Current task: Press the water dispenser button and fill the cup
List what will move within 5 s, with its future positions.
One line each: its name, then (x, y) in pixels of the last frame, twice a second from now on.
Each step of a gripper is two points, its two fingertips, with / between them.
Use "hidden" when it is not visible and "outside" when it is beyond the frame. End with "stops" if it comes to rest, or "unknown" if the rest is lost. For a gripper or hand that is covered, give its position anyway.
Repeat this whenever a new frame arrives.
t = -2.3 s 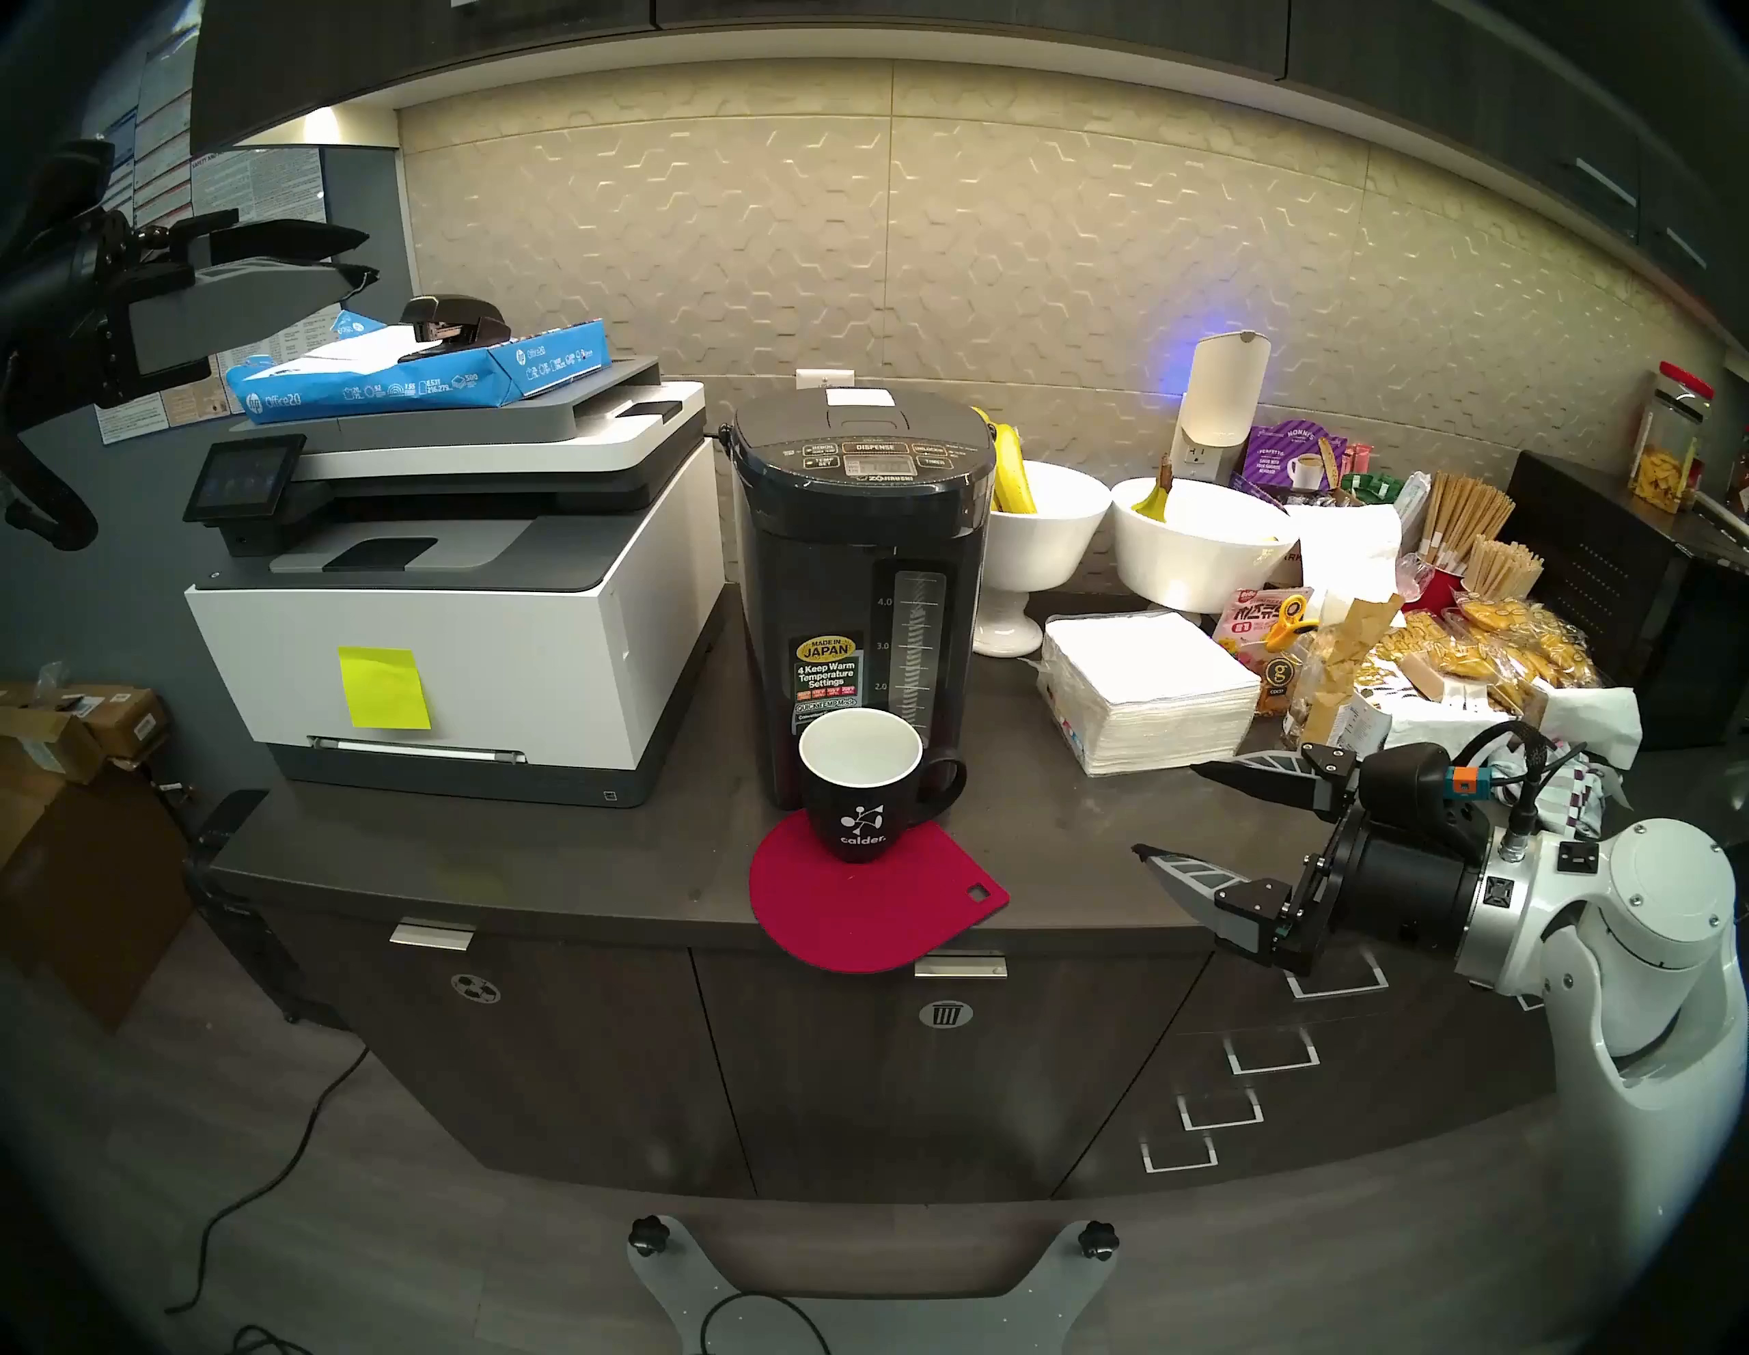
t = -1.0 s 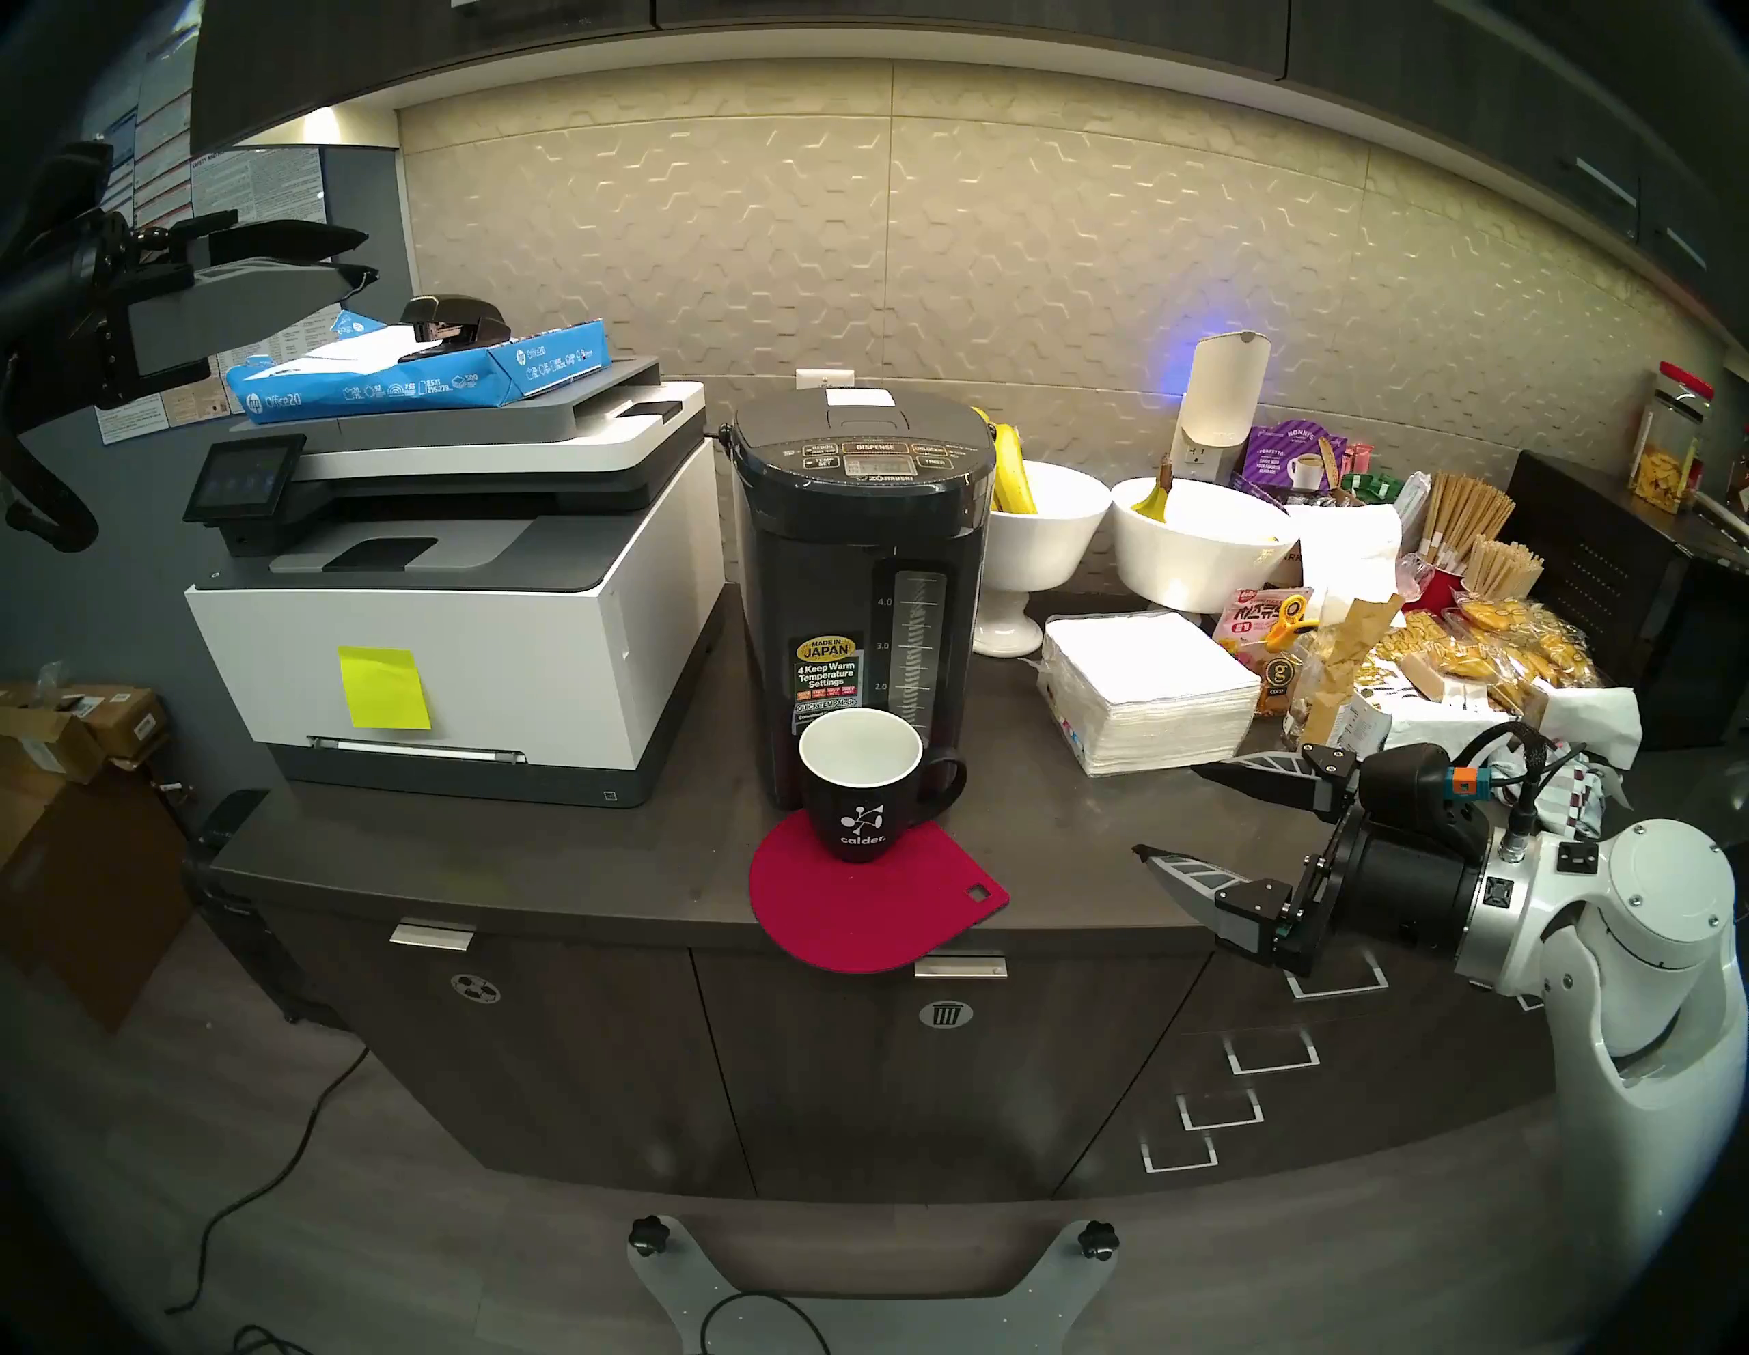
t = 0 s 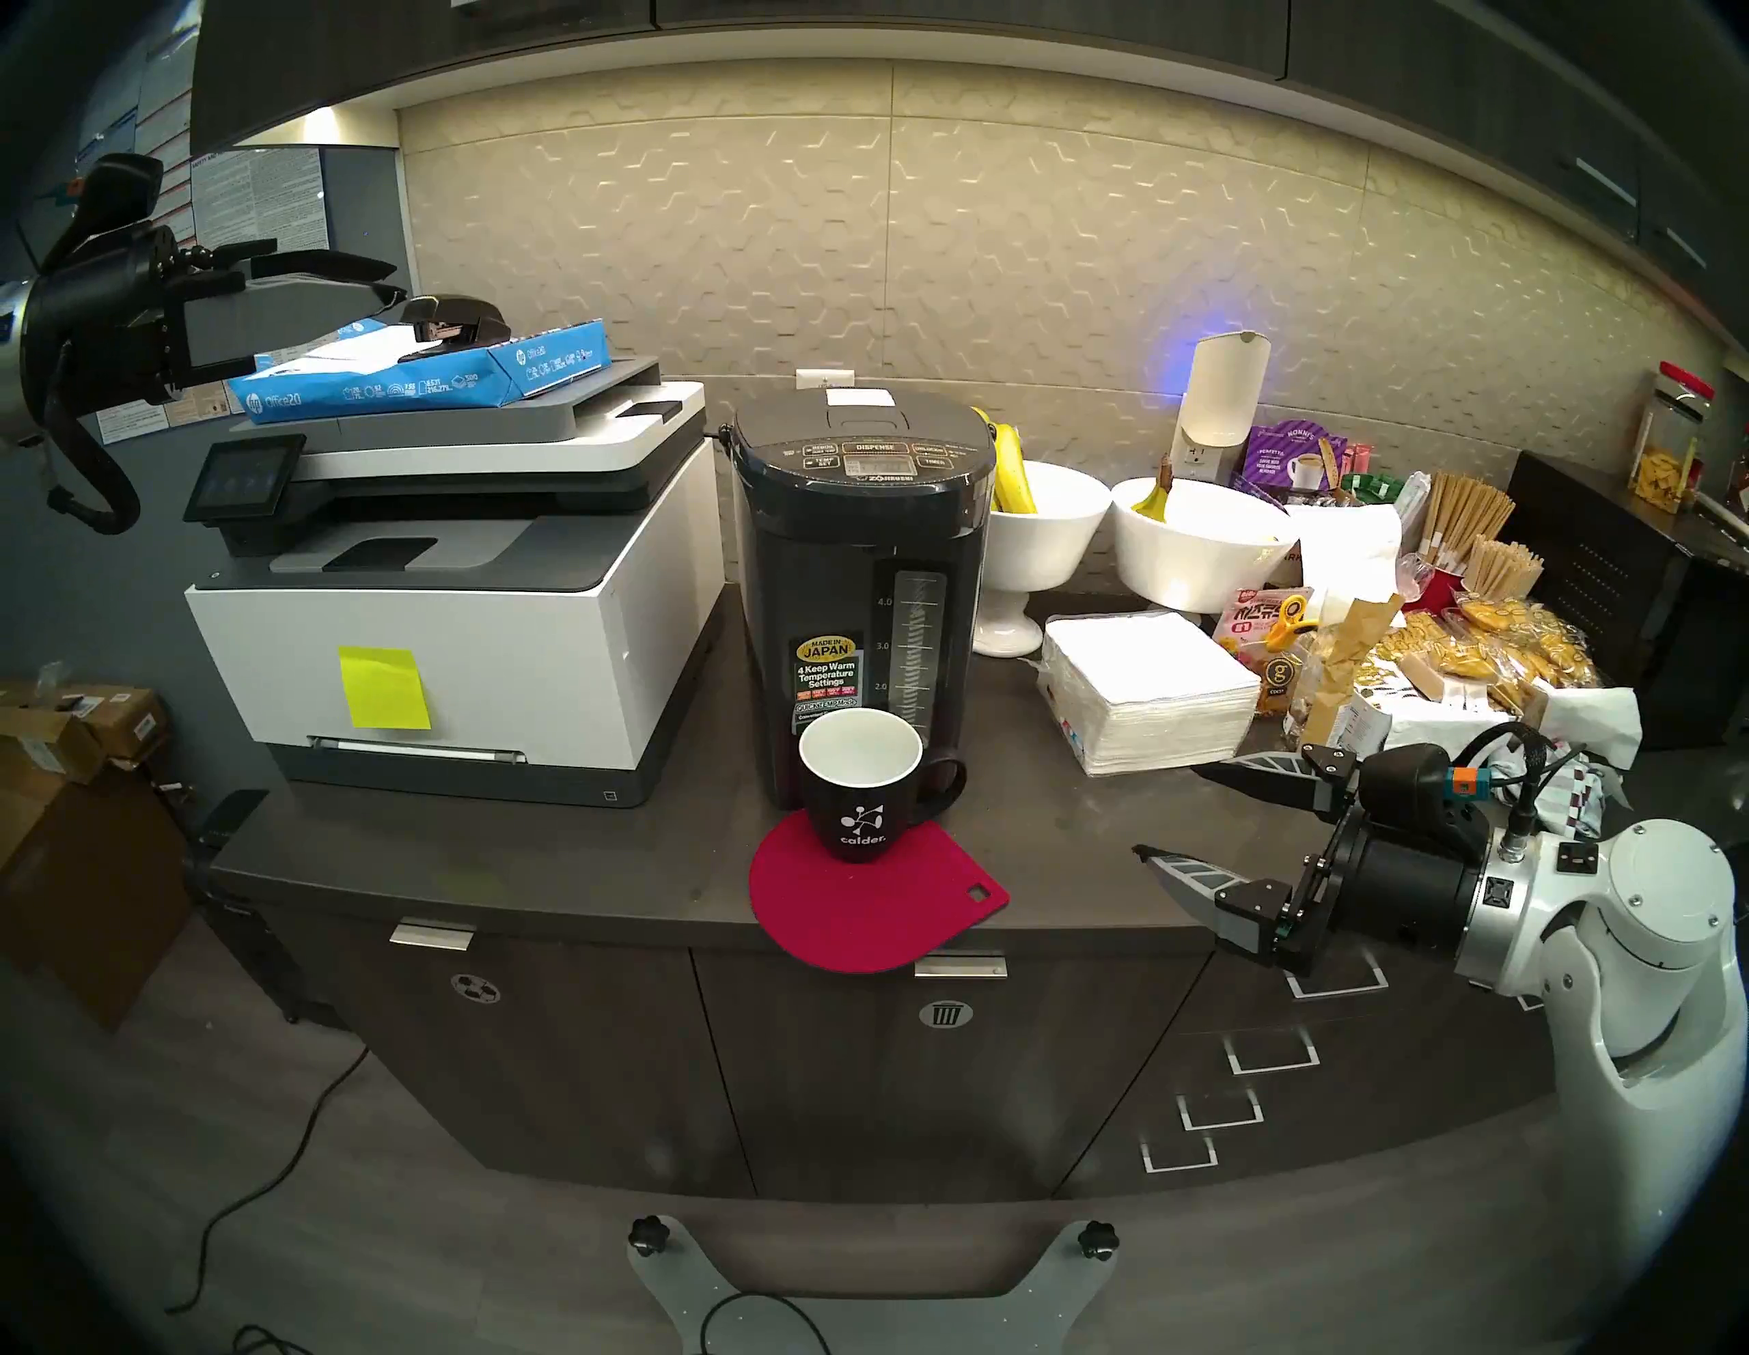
robot's left gripper: (382, 262)/(390, 285) (413, 258)/(438, 295) (464, 281)/(494, 320) (486, 266)/(521, 312) (489, 293)/(528, 336) (531, 293)/(575, 339) (542, 273)/(589, 317) (600, 290)/(647, 330) (641, 224)/(692, 260) (685, 206)/(737, 242) (695, 158)/(751, 197)

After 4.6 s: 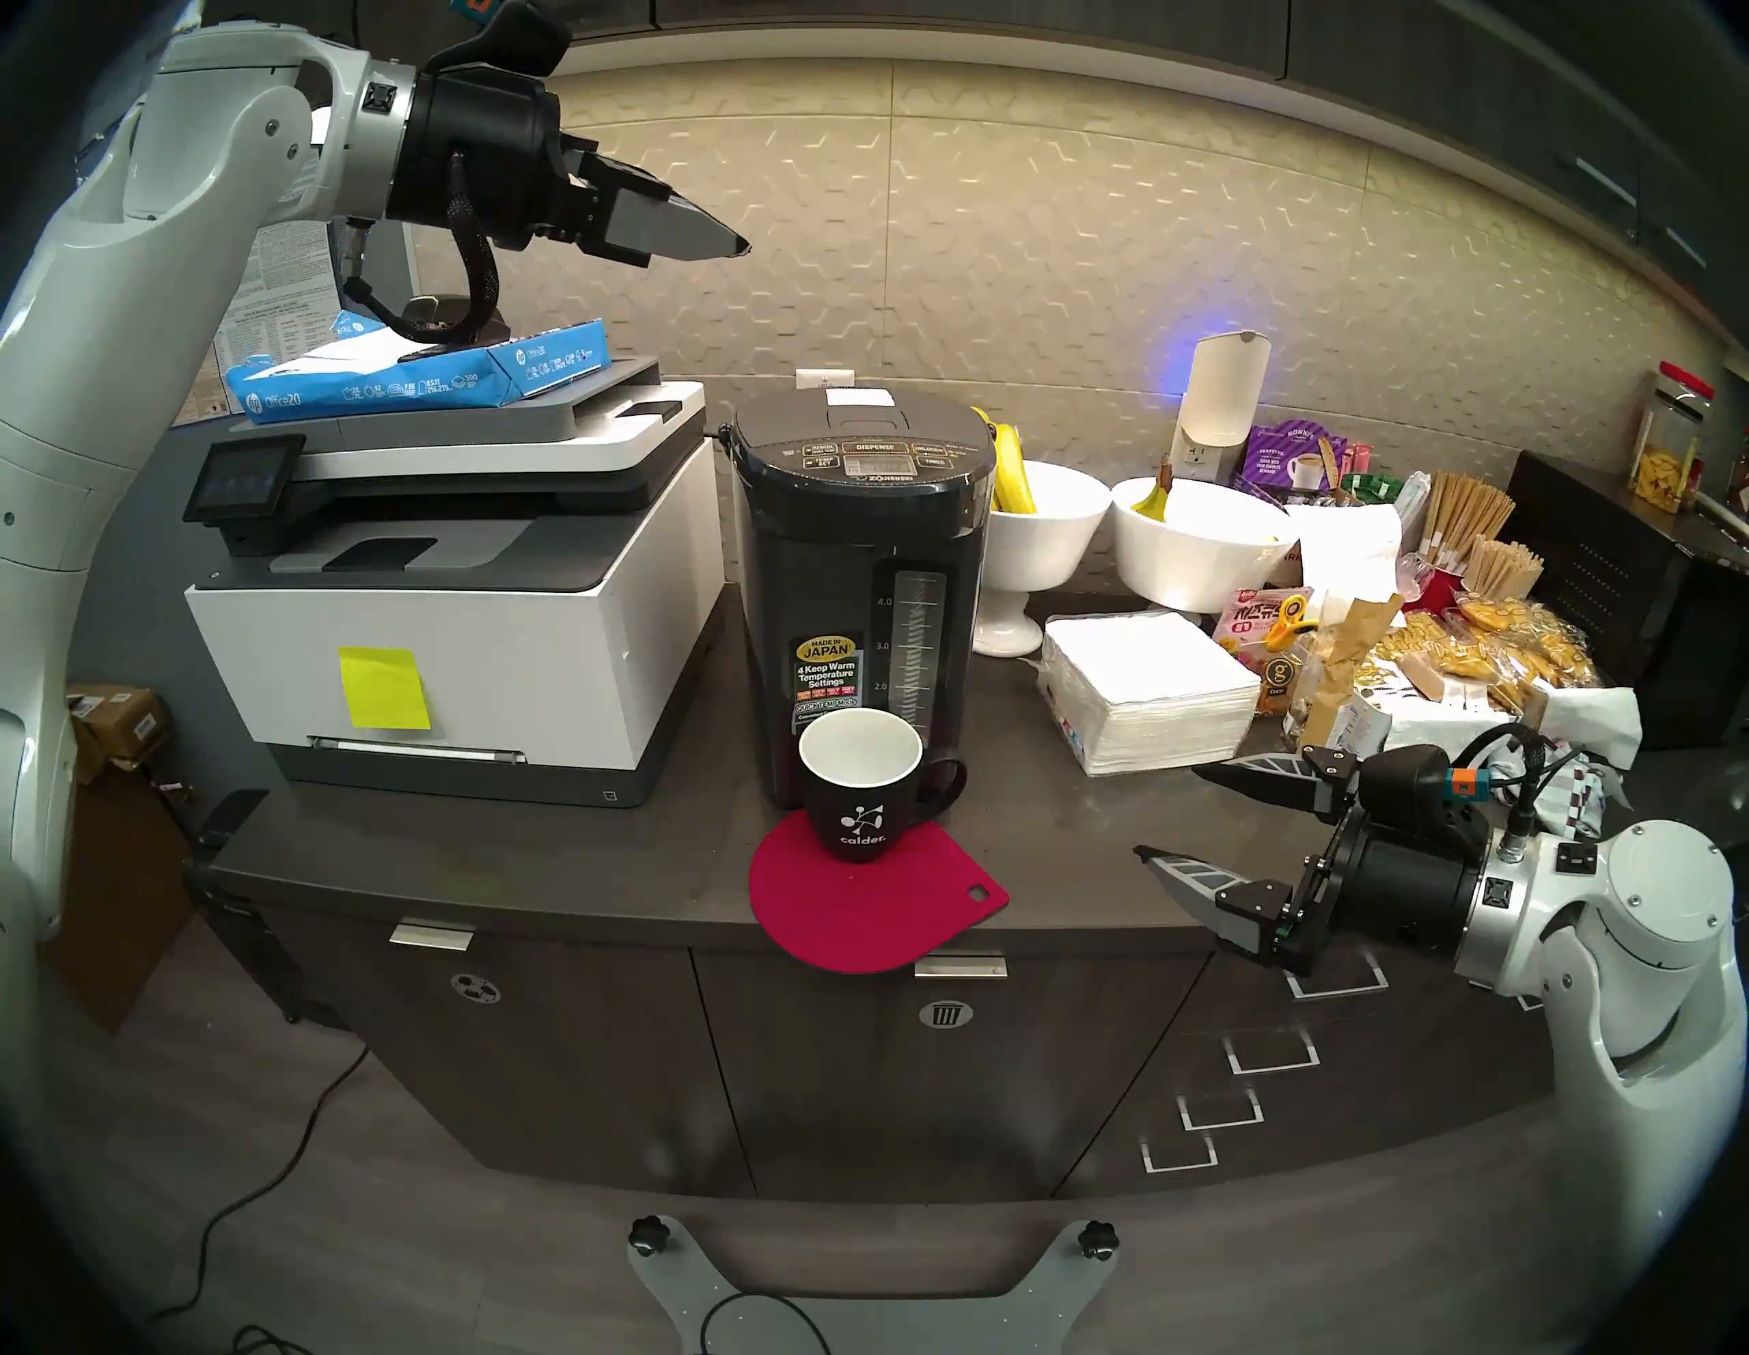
robot's left gripper: (688, 194)/(741, 231) (703, 154)/(759, 195) (753, 150)/(806, 187) (785, 164)/(836, 192) (778, 167)/(827, 187) (786, 164)/(835, 182) (810, 220)/(854, 241) (823, 259)/(825, 259) (828, 301)/(830, 302) (836, 346)/(838, 347) (828, 359)/(829, 360)

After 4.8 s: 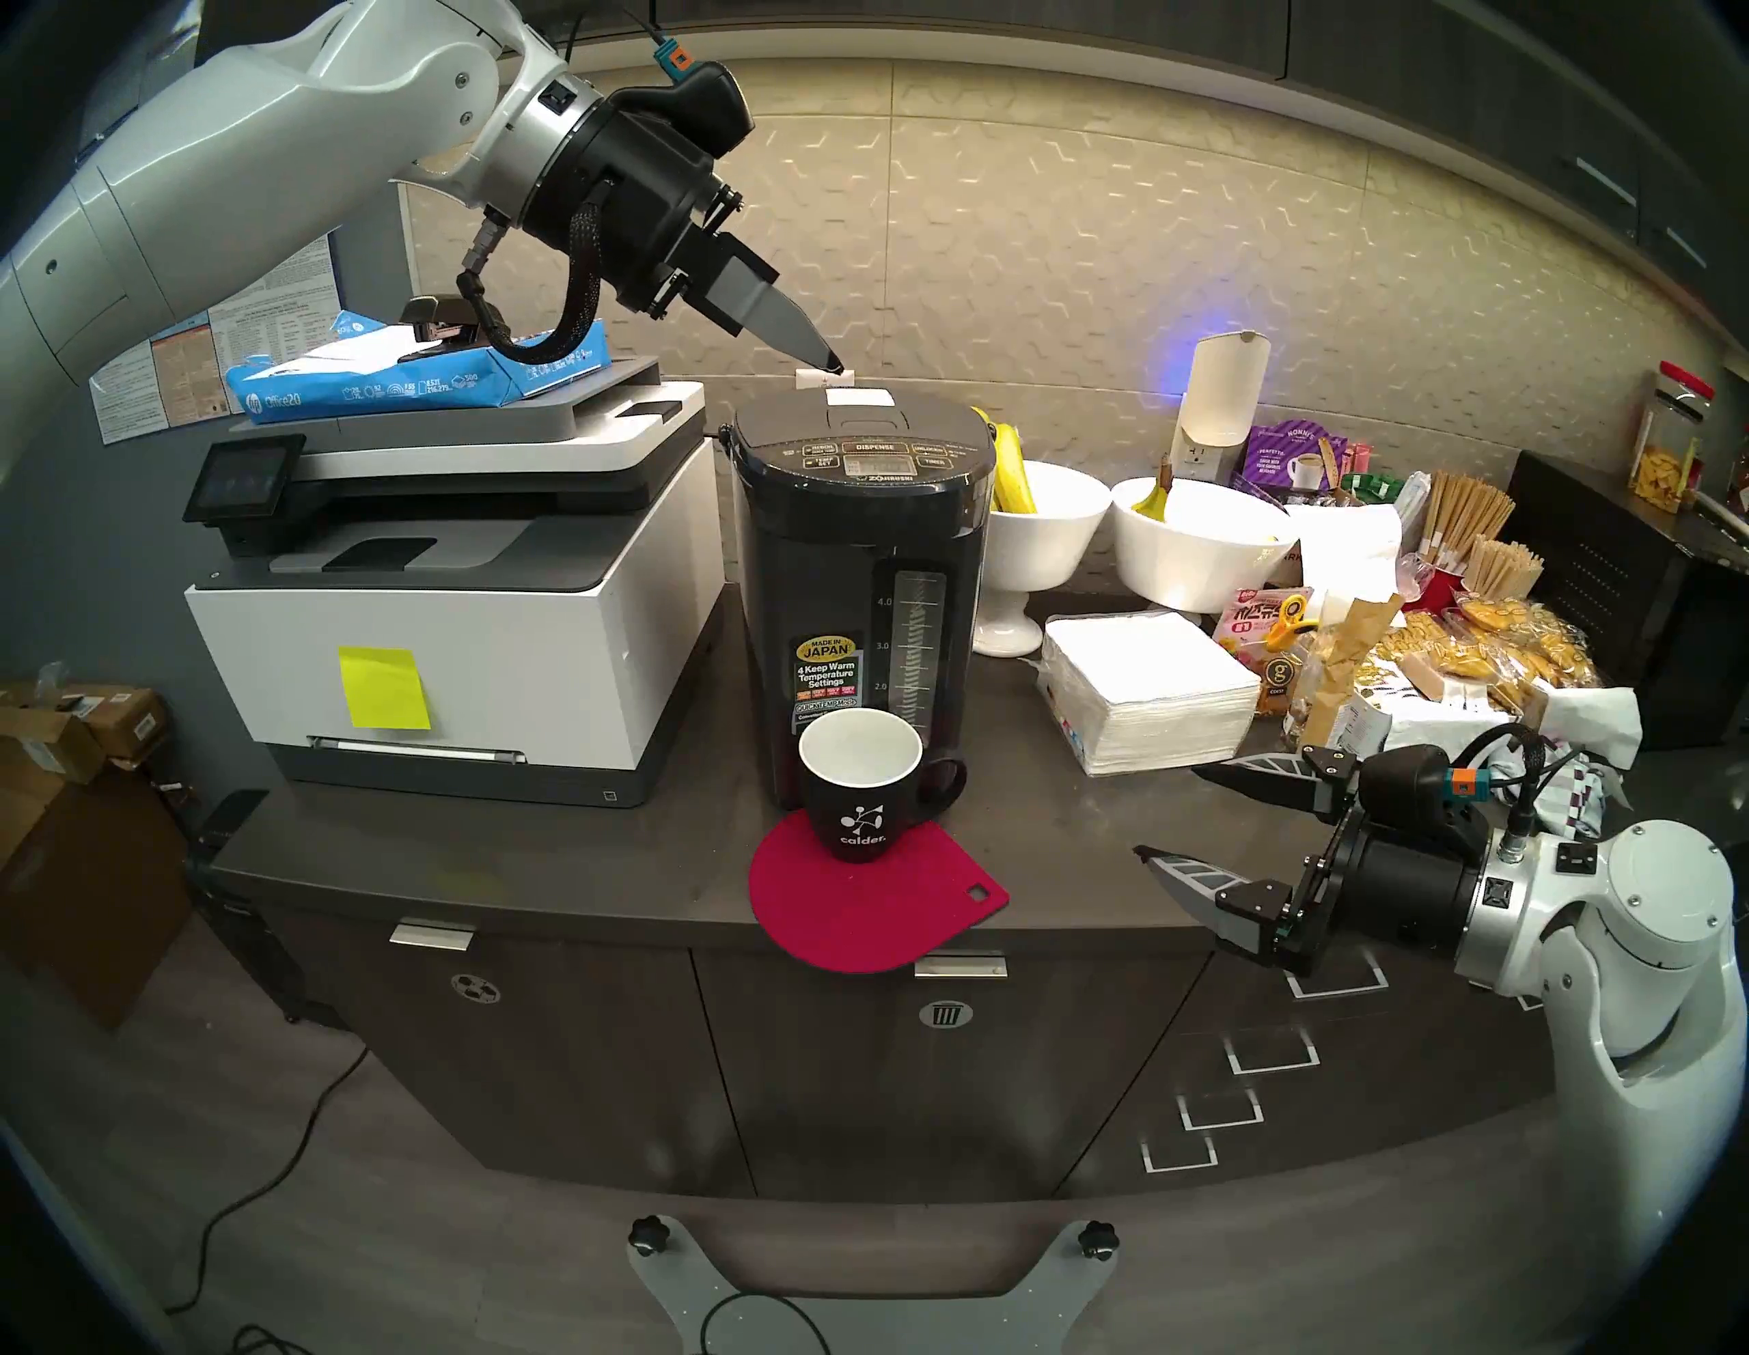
robot's left gripper: (832, 356)/(834, 357) (839, 355)/(840, 356) (858, 374)/(859, 375) (869, 386)/(870, 387) (861, 391)/(861, 392) (871, 374)/(871, 375) (884, 415)/(884, 416) (892, 408)/(892, 409) (895, 417)/(896, 419) (908, 423)/(908, 425) (920, 435)/(921, 436)

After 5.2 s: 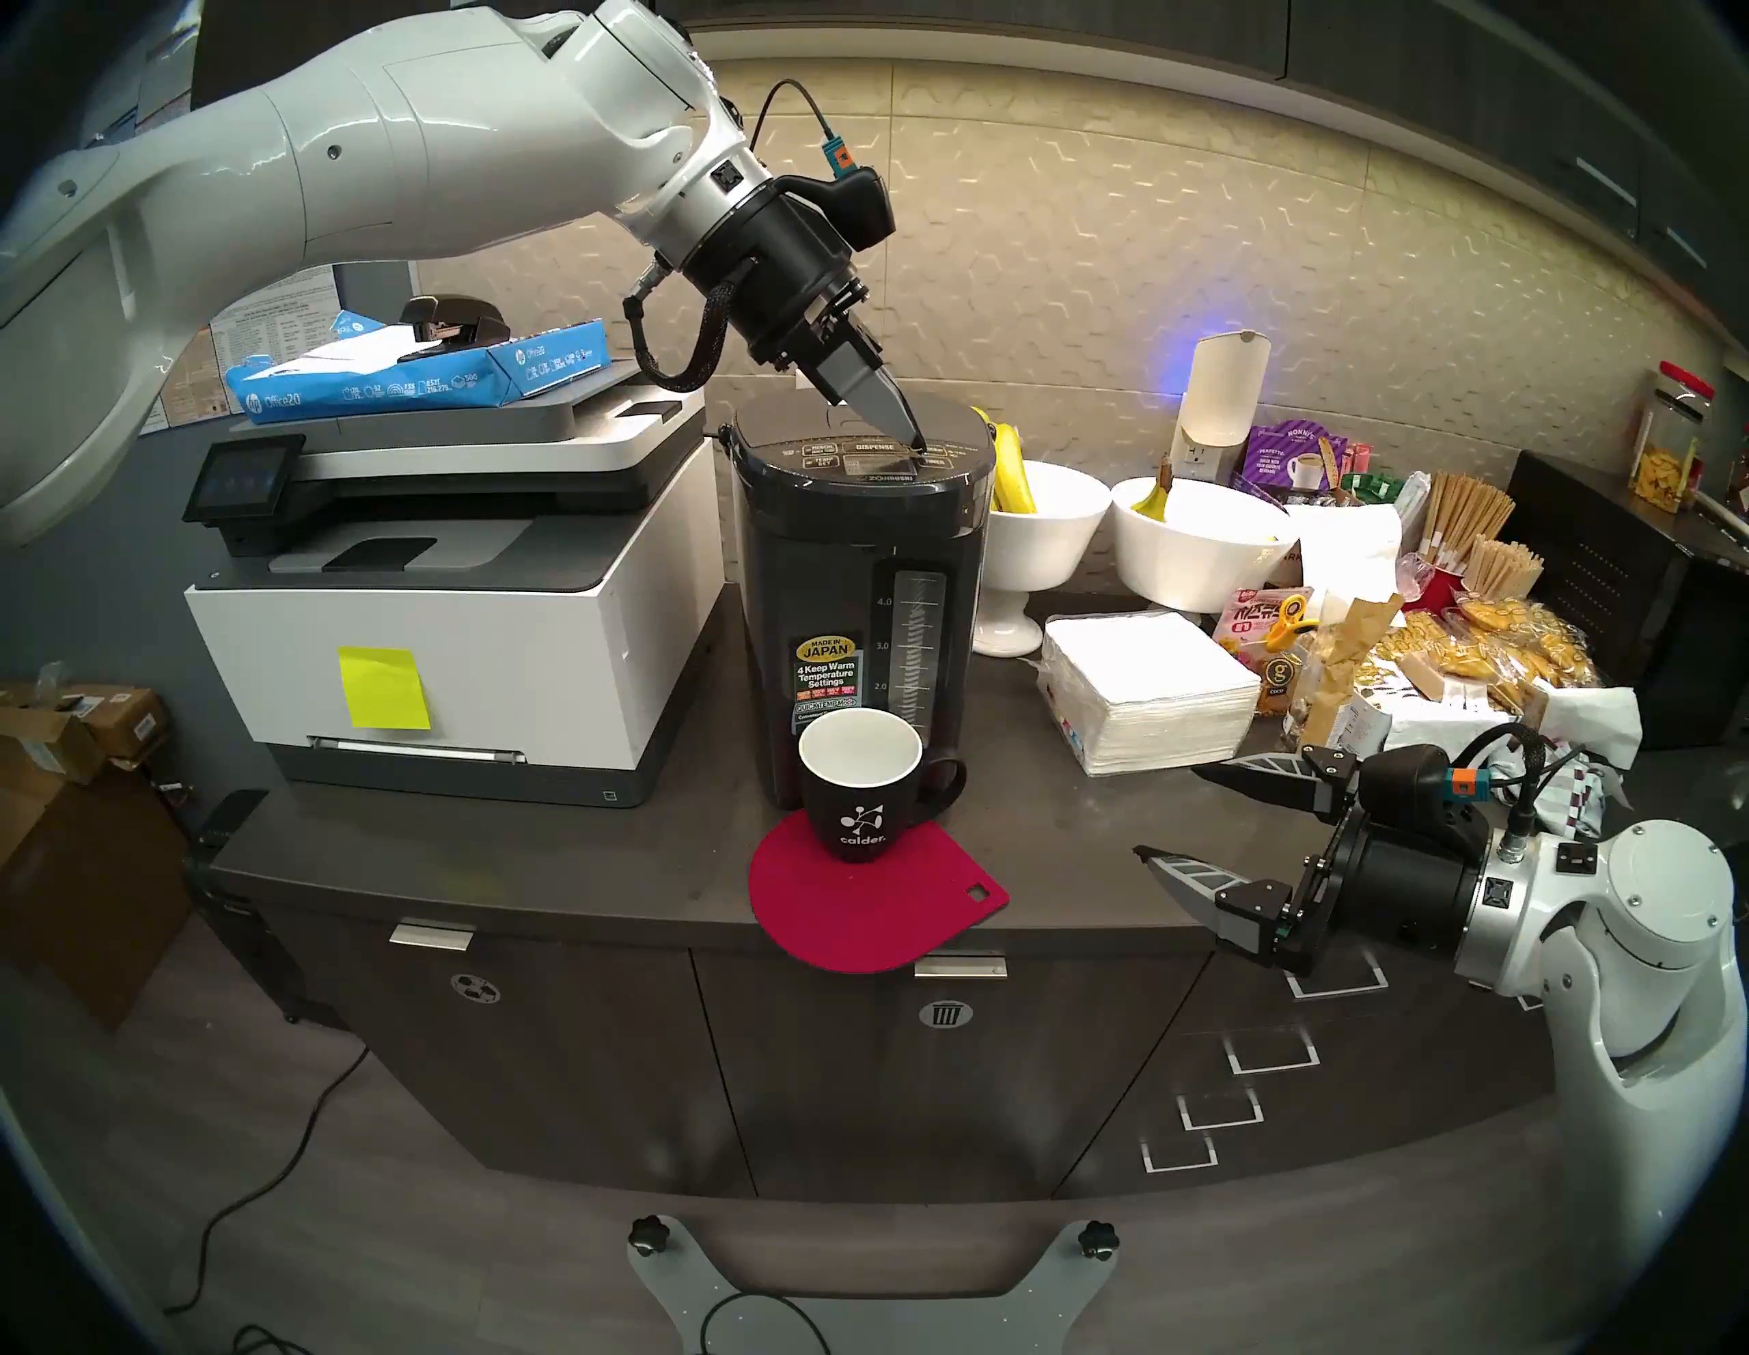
robot's left gripper: (919, 436)/(920, 438) (925, 431)/(925, 432) (934, 438)/(935, 440) (936, 442)/(937, 444) (928, 442)/(929, 443) (898, 438)/(899, 439) (882, 433)/(882, 434) stops

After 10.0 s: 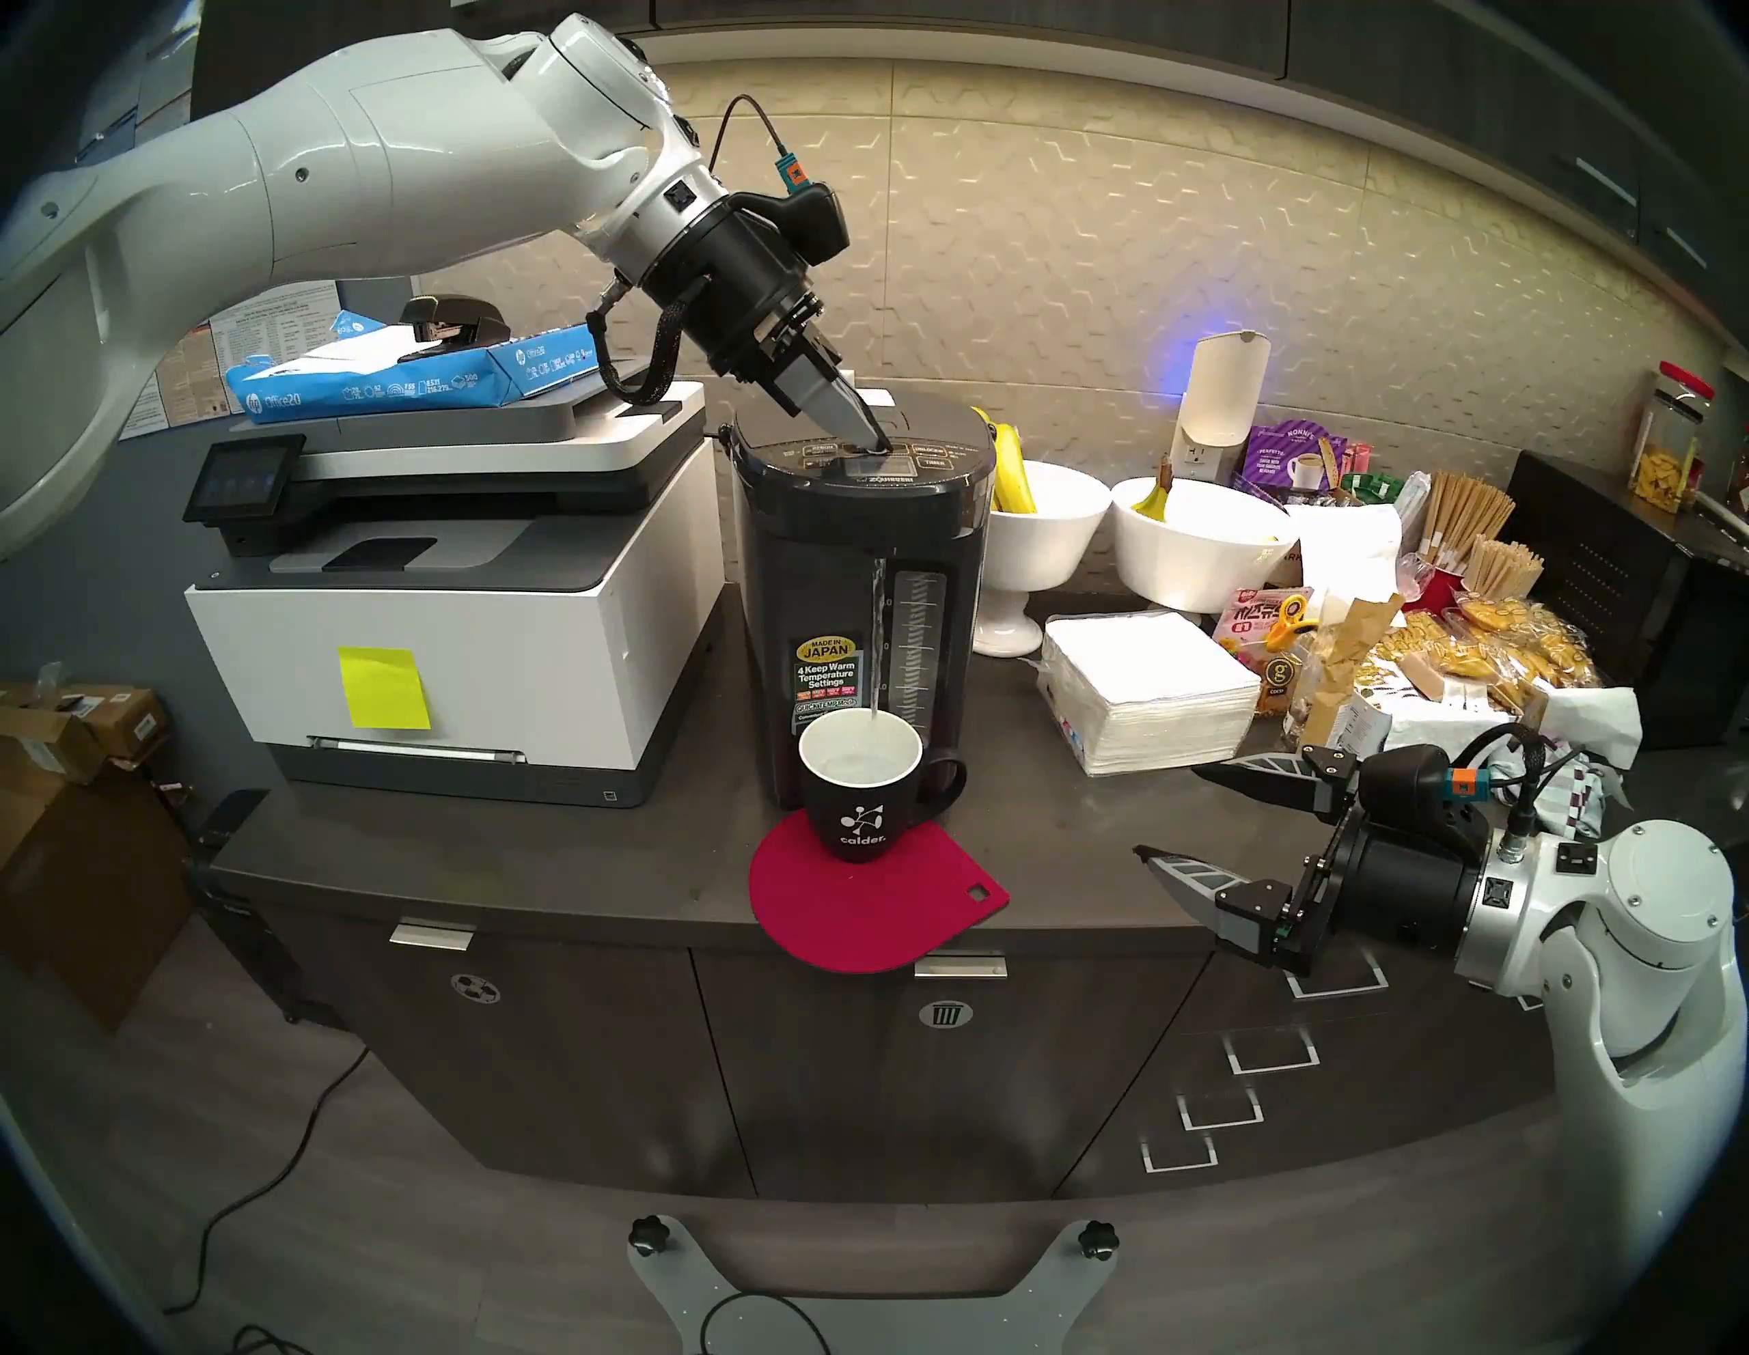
robot's left gripper: (878, 447)/(878, 449) (879, 447)/(879, 449) (879, 448)/(879, 449) (878, 448)/(878, 450) (879, 449)/(878, 450) (879, 449)/(879, 451) (880, 446)/(880, 448) (873, 444)/(873, 446) (862, 409)/(862, 410) (843, 353)/(843, 355) (810, 313)/(810, 315)

